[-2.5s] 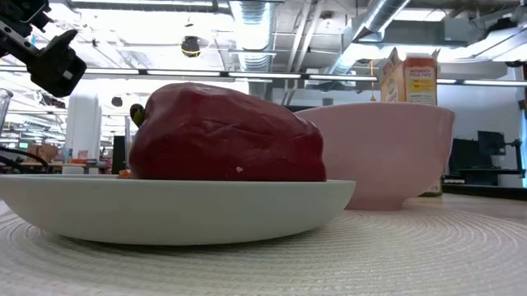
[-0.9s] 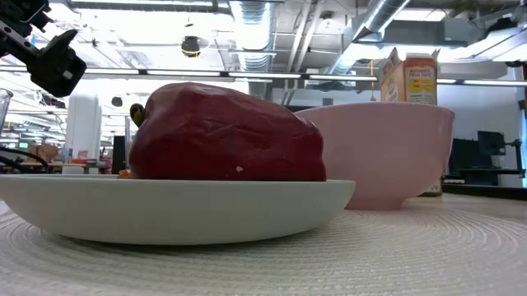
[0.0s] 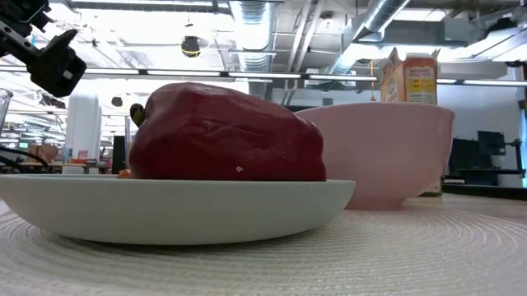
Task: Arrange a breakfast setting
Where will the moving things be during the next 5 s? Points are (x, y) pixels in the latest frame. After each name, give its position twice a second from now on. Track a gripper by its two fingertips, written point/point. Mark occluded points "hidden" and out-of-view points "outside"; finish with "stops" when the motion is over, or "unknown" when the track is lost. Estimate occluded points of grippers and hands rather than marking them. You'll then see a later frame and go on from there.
metal spoon with green-patterned handle: hidden hidden hidden hidden hidden hidden hidden hidden hidden (486, 2) (487, 37)

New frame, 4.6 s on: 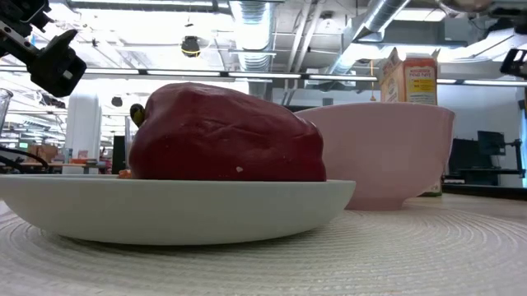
metal spoon with green-patterned handle: (486, 2) (487, 46) (488, 91) (485, 125) (472, 152) (461, 180) (445, 187) (440, 201) (436, 203) stops
robot's right gripper: outside outside outside (525, 79)/(524, 90) (519, 85)/(518, 96) (515, 110)/(515, 121) (498, 144)/(500, 153) (507, 174)/(512, 187) (499, 184)/(507, 198) (504, 184)/(517, 206) (506, 177)/(518, 201)

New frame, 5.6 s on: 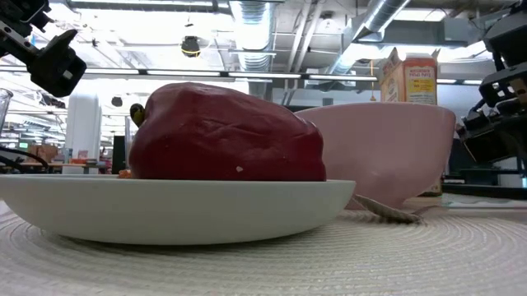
metal spoon with green-patterned handle: (437, 208) (433, 208) (429, 207) (425, 207) stops
robot's right gripper: outside (507, 168)/outside (481, 171)/(501, 194) (459, 172)/(478, 193) (440, 173)/(457, 192) (439, 117)/(450, 141) outside/(412, 7) outside outside outside/(435, 3) (440, 41)/(451, 59)

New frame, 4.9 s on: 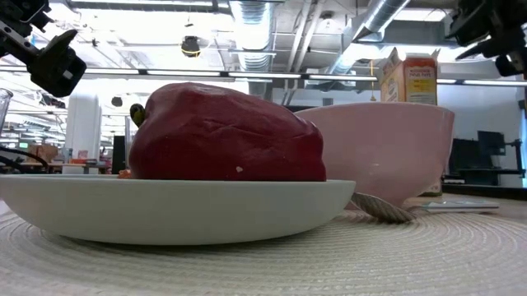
robot's right gripper: (443, 39)/(454, 58) (441, 47)/(453, 65) (443, 65)/(460, 82) (426, 76)/(456, 100) (418, 100)/(455, 119) (411, 113)/(448, 125) (405, 126)/(444, 130) (404, 136)/(443, 135) (403, 137)/(441, 134) (401, 146)/(438, 143) (410, 147)/(433, 145)

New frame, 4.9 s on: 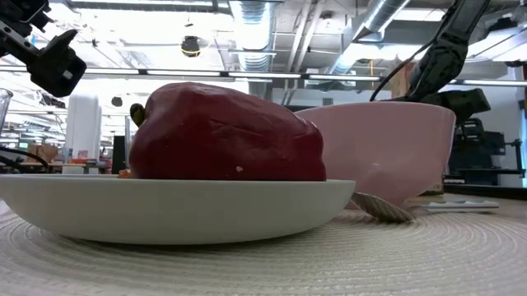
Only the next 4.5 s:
yellow Panda Puffs cereal box: (417, 127) (423, 121) (434, 107) (424, 88) (425, 64) (426, 46) (430, 52) (427, 55) (422, 52) (417, 48)
robot's right gripper: (408, 147)/(433, 144) (421, 139)/(443, 137) (426, 121)/(446, 120) (421, 95)/(435, 94) (429, 59)/(432, 61) (454, 47)/(443, 49) (470, 61)/(449, 58) (466, 72)/(441, 68) (454, 72)/(428, 64) (440, 69)/(417, 58)

